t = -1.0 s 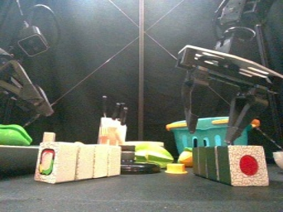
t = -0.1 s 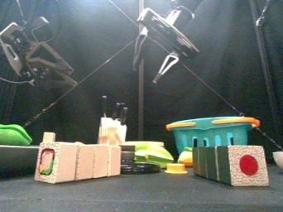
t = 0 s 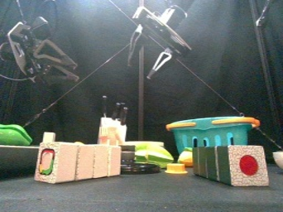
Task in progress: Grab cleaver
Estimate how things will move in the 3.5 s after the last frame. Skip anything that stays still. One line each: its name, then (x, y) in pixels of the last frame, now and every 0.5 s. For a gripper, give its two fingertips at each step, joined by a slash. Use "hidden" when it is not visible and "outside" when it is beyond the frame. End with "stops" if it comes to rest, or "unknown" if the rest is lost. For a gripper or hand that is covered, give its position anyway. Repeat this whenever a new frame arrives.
left gripper: (77, 66)/(79, 79) (76, 73)/(75, 82) (73, 79)/(72, 87) (73, 81)/(72, 89) (72, 82)/(71, 90) stops
right gripper: (129, 66)/(148, 78) (107, 74)/(126, 82) (93, 90)/(111, 94) (95, 96)/(111, 99) (96, 101)/(111, 104) (97, 103)/(111, 105) (99, 105)/(110, 107) (101, 106)/(107, 107)

